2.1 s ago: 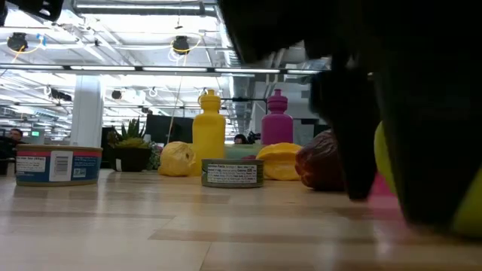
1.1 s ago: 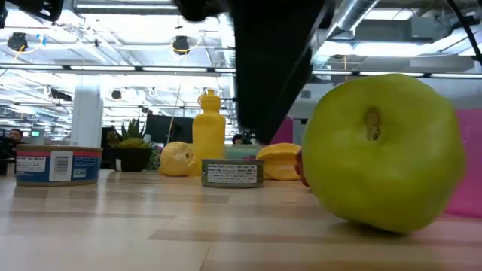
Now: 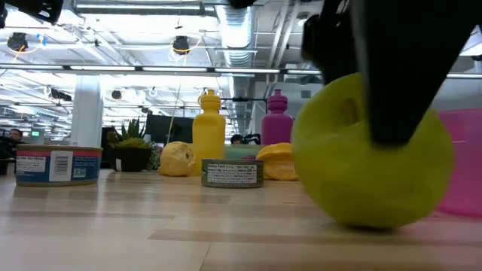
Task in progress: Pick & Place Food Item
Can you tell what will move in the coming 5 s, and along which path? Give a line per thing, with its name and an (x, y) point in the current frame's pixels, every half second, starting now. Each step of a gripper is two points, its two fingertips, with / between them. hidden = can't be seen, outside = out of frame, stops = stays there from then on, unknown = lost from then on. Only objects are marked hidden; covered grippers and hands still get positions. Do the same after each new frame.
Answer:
dark red wrinkled fruit: hidden (334, 160) (334, 160) (334, 160) (334, 160) (334, 160) (334, 160) (337, 159) (346, 158) (317, 139) (227, 53)
robot's right gripper: (389, 148)/(348, 144) (357, 161)/(338, 150) (260, 23)/(273, 41) outside outside outside (275, 42)/(271, 56) (340, 131)/(320, 127) (339, 191)/(322, 173) (321, 180)/(314, 168) outside/(169, 19)

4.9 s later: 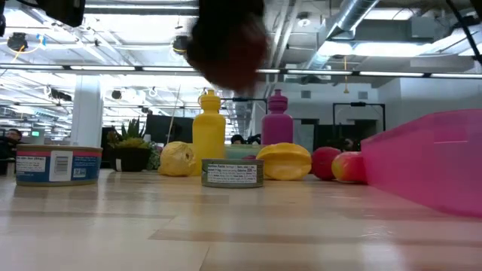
robot's left gripper: outside outside outside outside outside outside outside outside outside (93, 13)/outside (97, 30)/outside
robot's right gripper: (195, 59)/(208, 66) outside outside outside (191, 55)/(207, 66) (231, 120)/(241, 109) (133, 45)/(158, 58) outside outside outside outside

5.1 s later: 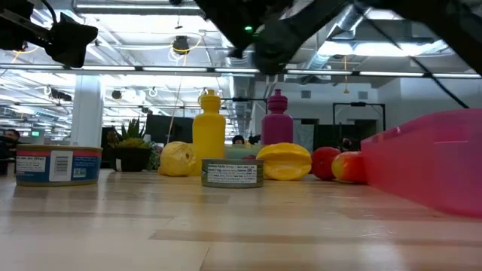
robot's right gripper: outside (212, 43)/(231, 50) (260, 121)/(275, 116) (272, 161)/(277, 138) (285, 165)/(284, 159) (277, 120)/(277, 120) outside outside outside outside outside

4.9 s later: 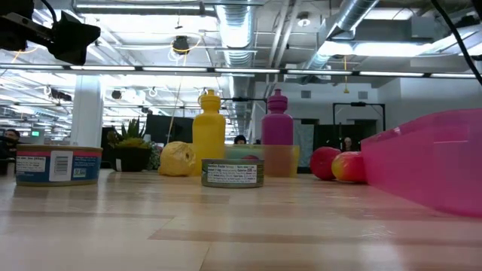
round red fruit: (327, 163) (327, 163) (327, 163) (327, 163) (327, 163) (327, 163) (327, 163) (327, 163) (303, 131) (264, 76) (225, 22)
robot's right gripper: outside (169, 20)/(182, 41) (210, 80)/(219, 81) outside outside outside/(233, 4) (289, 90)/(298, 96) (314, 124)/(327, 133) (317, 168)/(331, 171) (306, 164)/(313, 164) (231, 66)/(238, 80)

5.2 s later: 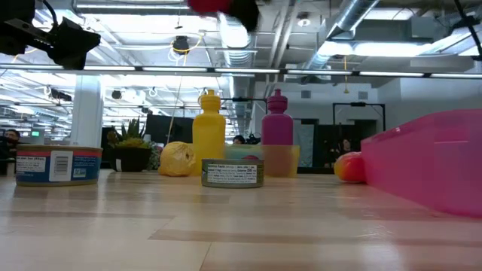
robot's left gripper: (97, 37)/(32, 4) (98, 34)/outside (98, 35)/(33, 2) (98, 36)/(33, 3) (98, 36)/(32, 3) (97, 39)/(32, 8) (97, 43)/(31, 12) stops
robot's right gripper: outside/(188, 1) outside outside outside outside outside outside outside (285, 65)/(285, 65) (363, 127)/(363, 127) (374, 137)/(378, 137)

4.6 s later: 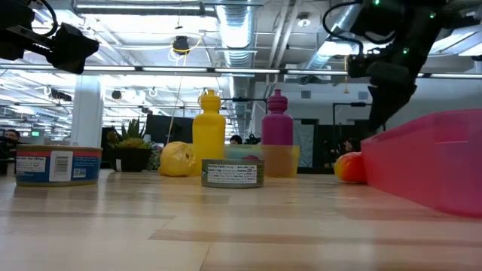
red-yellow mango: (358, 167) (358, 167) (358, 167) (356, 167) (334, 134) (300, 79) (272, 35) hidden hidden hidden hidden
robot's left gripper: (97, 43)/(31, 13) (97, 43)/(32, 13) (97, 43)/(32, 13) (97, 43)/(32, 13) (97, 44)/(32, 14) (97, 44)/(32, 13) (97, 42)/(32, 11) (100, 38)/(39, 6) (102, 41)/(45, 12) stops
robot's right gripper: (368, 132)/(368, 132) (374, 138)/(379, 138) (376, 136)/(384, 143) (375, 160)/(380, 164) (369, 174)/(370, 173) (347, 148)/(347, 149) outside/(245, 21) outside outside outside outside

